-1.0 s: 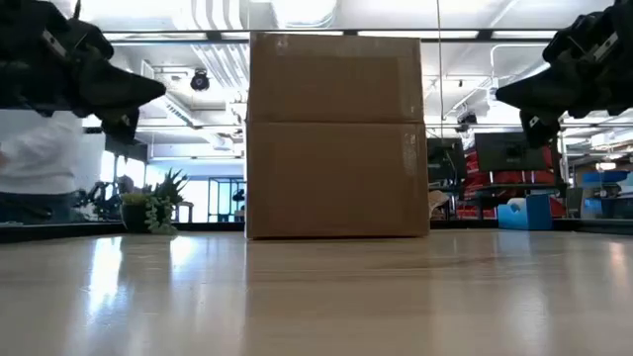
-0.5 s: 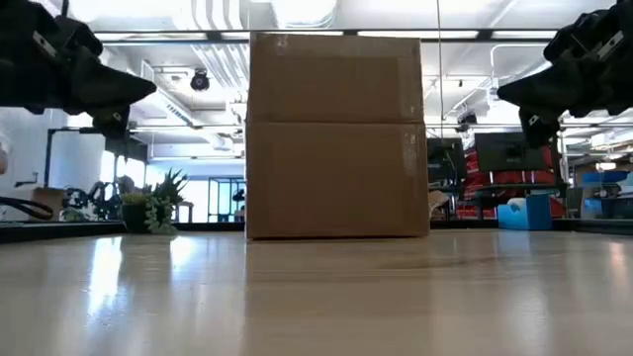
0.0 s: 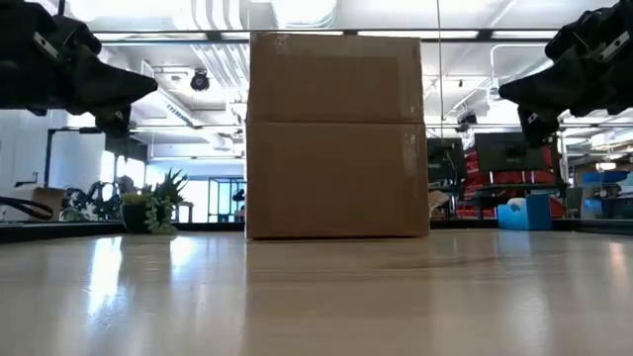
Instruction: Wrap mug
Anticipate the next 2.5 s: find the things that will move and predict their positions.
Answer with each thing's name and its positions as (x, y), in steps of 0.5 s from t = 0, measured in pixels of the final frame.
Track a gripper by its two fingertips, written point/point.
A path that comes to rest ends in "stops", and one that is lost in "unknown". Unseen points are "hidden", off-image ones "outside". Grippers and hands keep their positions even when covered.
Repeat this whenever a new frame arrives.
left gripper: (157, 85)/(126, 137) (160, 93)/(125, 143) (162, 111)/(124, 152) (163, 129)/(125, 161) (163, 136)/(125, 164) (163, 143)/(124, 167)

